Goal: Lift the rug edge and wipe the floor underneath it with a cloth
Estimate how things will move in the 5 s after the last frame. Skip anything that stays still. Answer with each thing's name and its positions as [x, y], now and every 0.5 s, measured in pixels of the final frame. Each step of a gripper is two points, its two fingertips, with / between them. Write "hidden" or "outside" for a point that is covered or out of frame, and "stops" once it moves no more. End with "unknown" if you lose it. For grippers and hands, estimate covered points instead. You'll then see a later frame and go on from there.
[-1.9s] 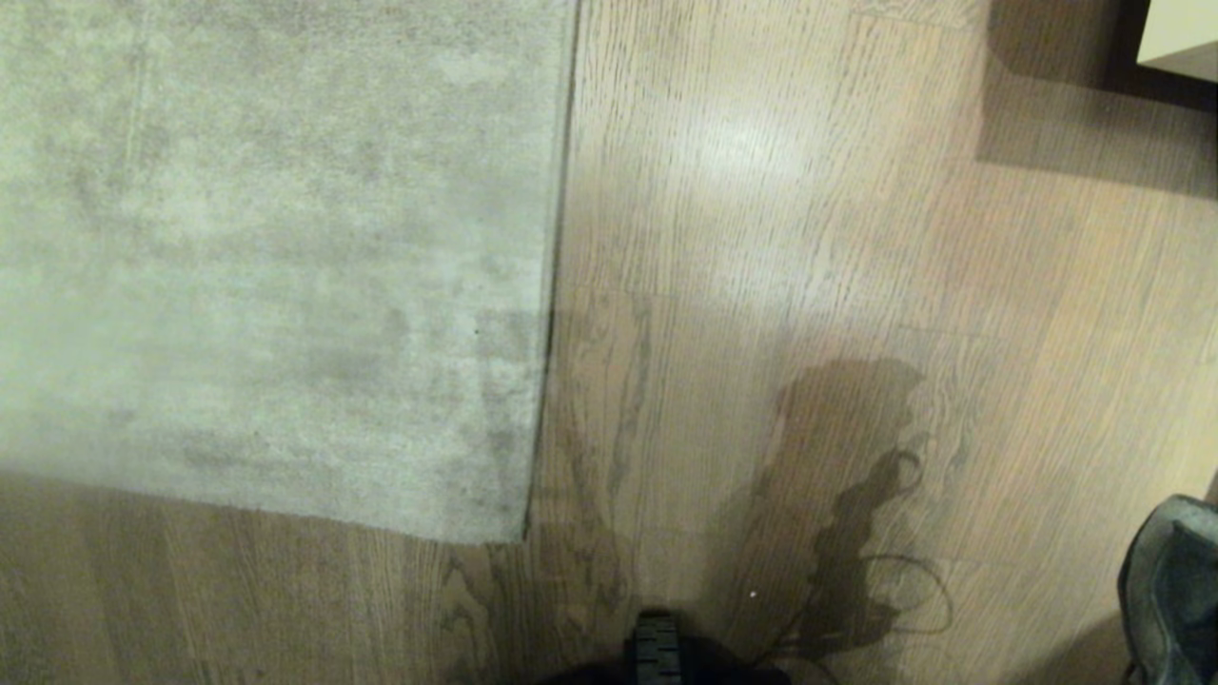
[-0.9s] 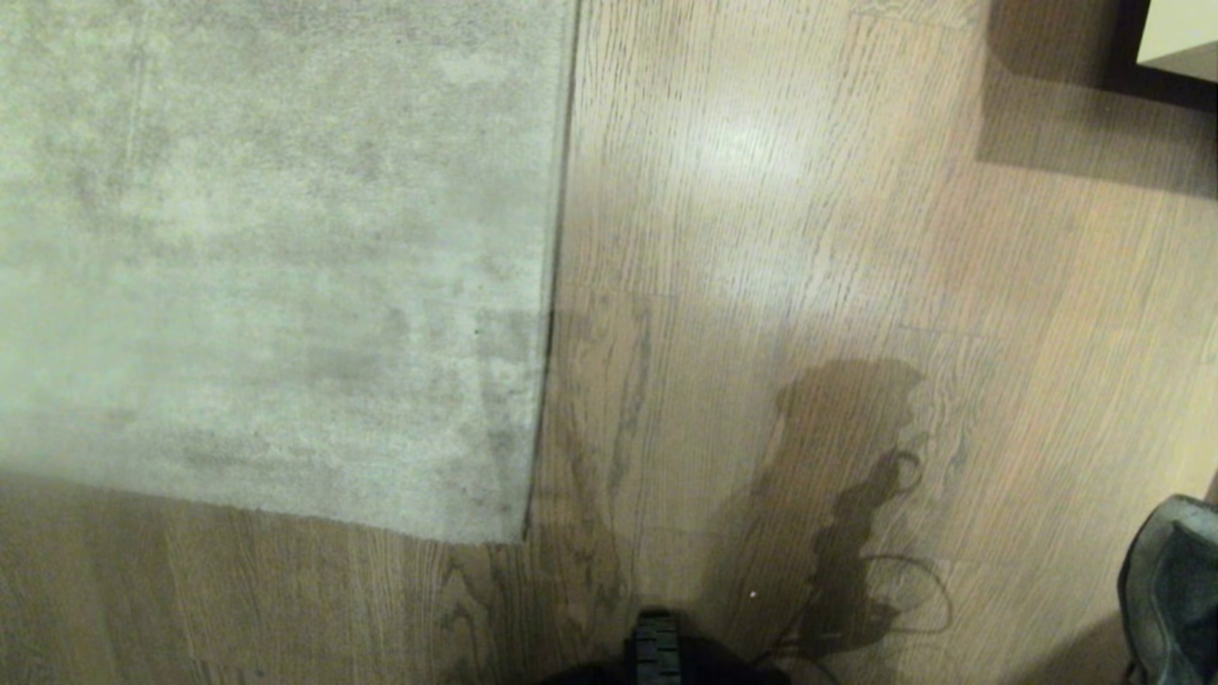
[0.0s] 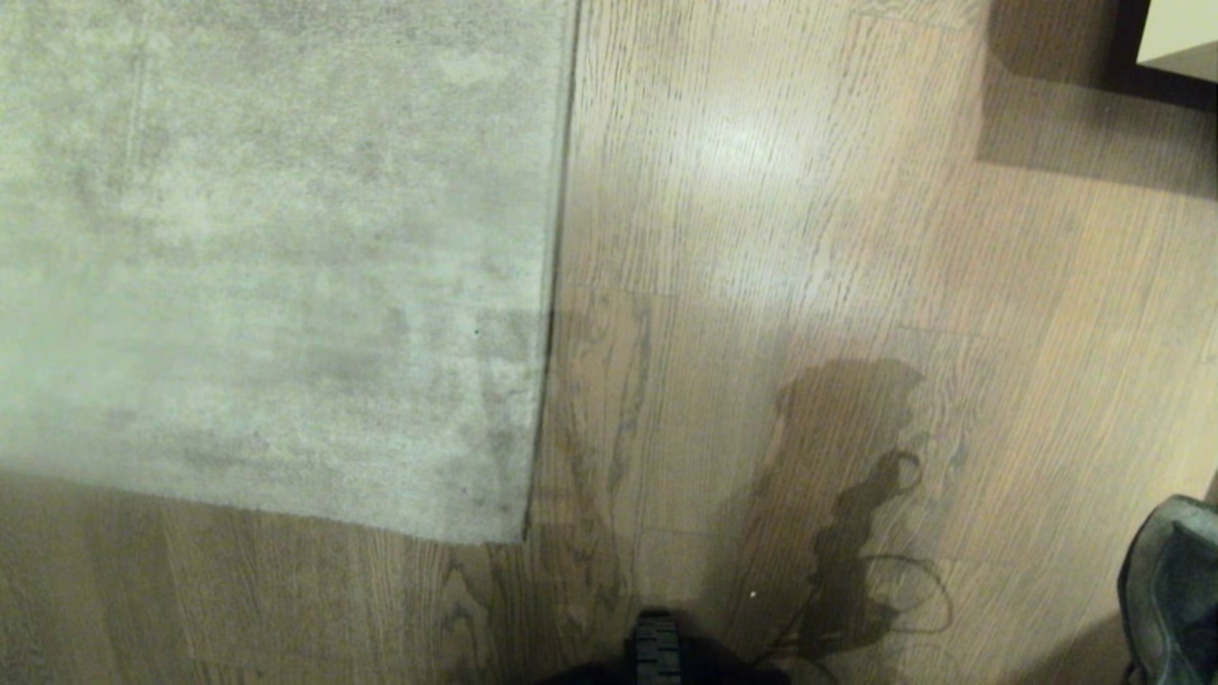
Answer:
robot's left gripper: outside outside [95, 656]/[98, 656] [195, 617]/[198, 618] [310, 631]/[313, 633] [375, 594]/[377, 596] [412, 561]/[414, 562] [427, 549]/[429, 550] [431, 540]/[444, 544] [420, 535]/[478, 550] [423, 516]/[498, 534]

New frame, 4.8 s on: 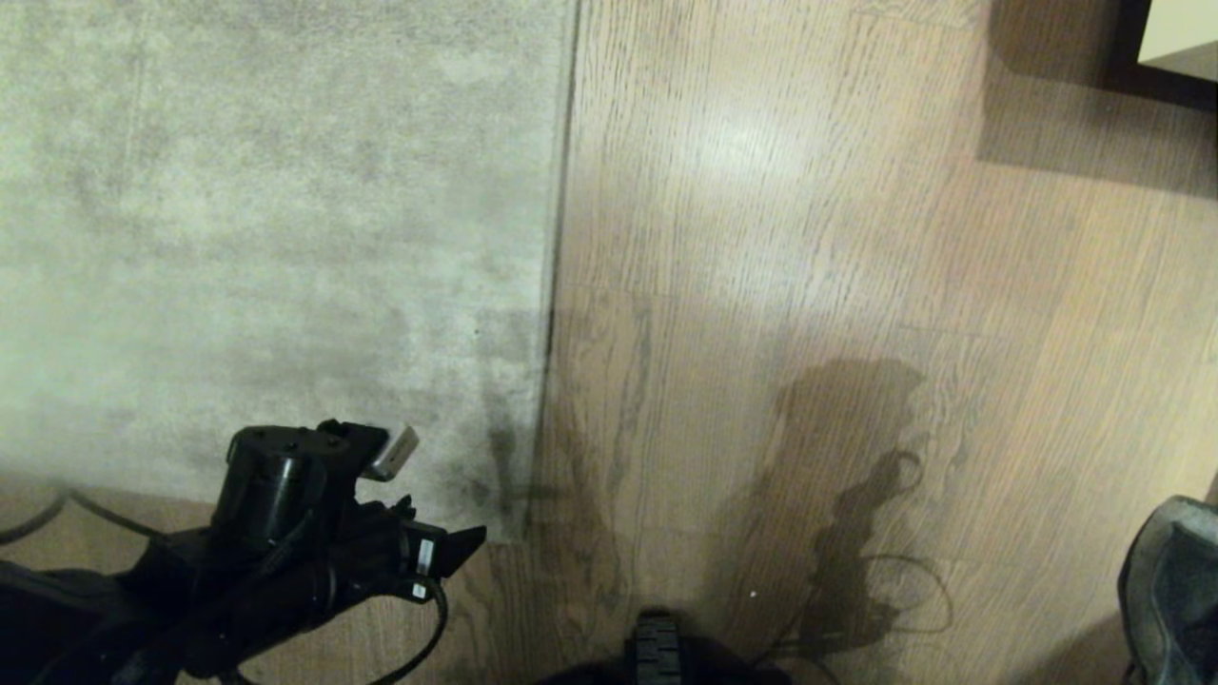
robot's left gripper: [419, 521]/[490, 539] [429, 510]/[507, 530] [452, 489]/[532, 511] [461, 477]/[541, 500] [469, 464]/[548, 485] [475, 456]/[552, 476] [472, 457]/[549, 476] [471, 442]/[547, 461] [456, 445]/[532, 469] [452, 416]/[531, 444] [480, 387]/[559, 417]

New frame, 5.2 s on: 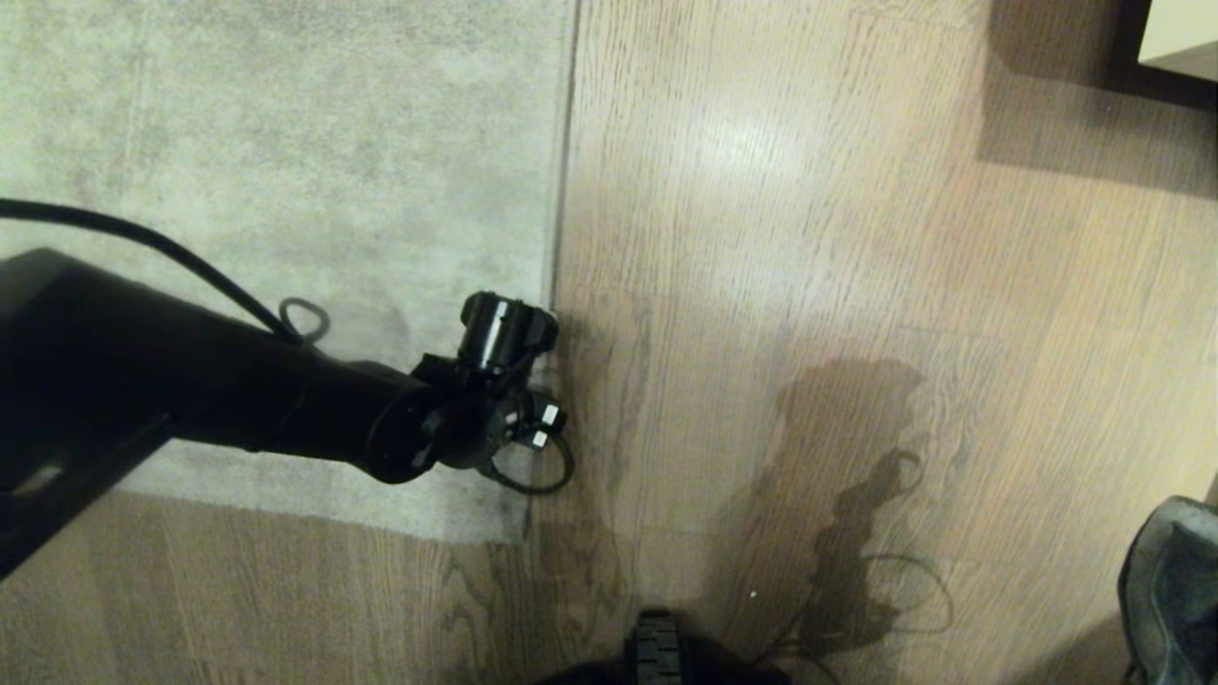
robot's left gripper: [484, 388]/[562, 418] [483, 389]/[557, 428] [481, 379]/[551, 425] [477, 370]/[542, 424] [469, 364]/[529, 423] [450, 368]/[511, 430] [466, 339]/[529, 399] [493, 326]/[555, 384] [493, 334]/[551, 393] [477, 337]/[532, 398] [438, 350]/[494, 414]

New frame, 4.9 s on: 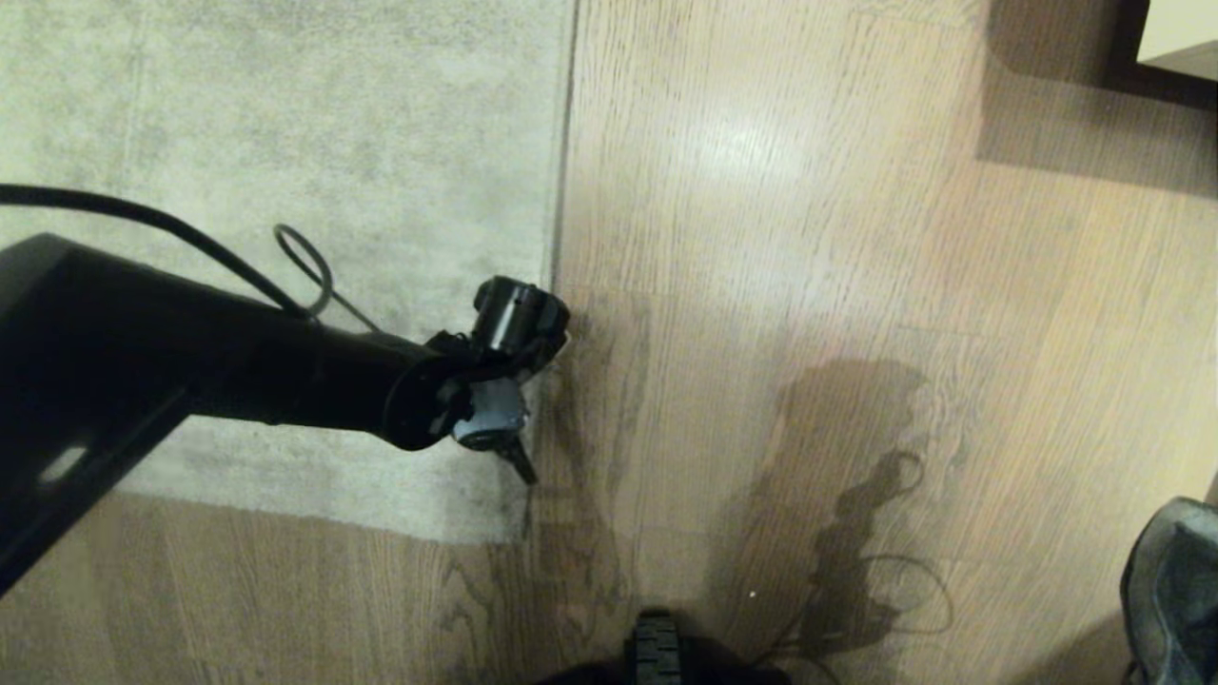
robot's left gripper: [445, 348]/[501, 412] [408, 353]/[469, 419] [455, 316]/[520, 381] [499, 334]/[563, 391] [494, 345]/[554, 402] [462, 352]/[519, 413] [439, 358]/[497, 421] [449, 318]/[517, 379] [461, 317]/[532, 371] [495, 310]/[563, 362] [500, 323]/[564, 376]

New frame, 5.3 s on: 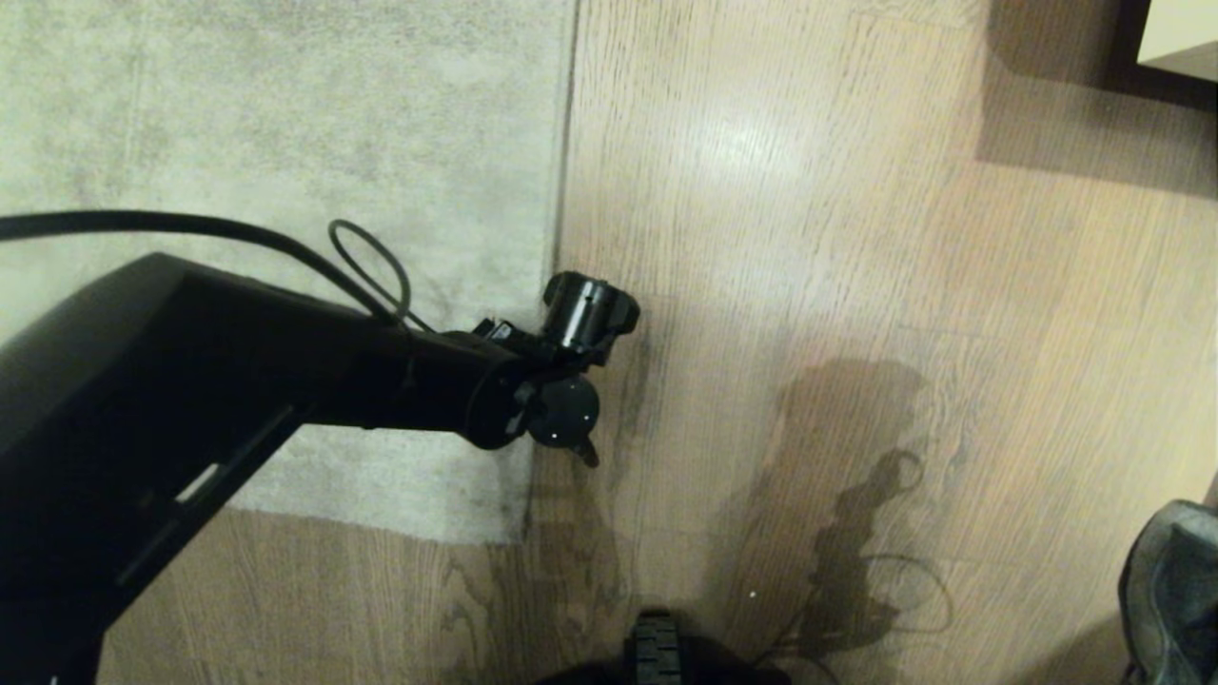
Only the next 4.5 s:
robot's left gripper: [485, 334]/[548, 388] [452, 349]/[516, 405] [462, 335]/[529, 391] [490, 322]/[558, 380] [503, 336]/[566, 390] [501, 341]/[561, 396] [489, 344]/[544, 404] [471, 343]/[526, 404] [443, 345]/[500, 407] [383, 353]/[444, 420]

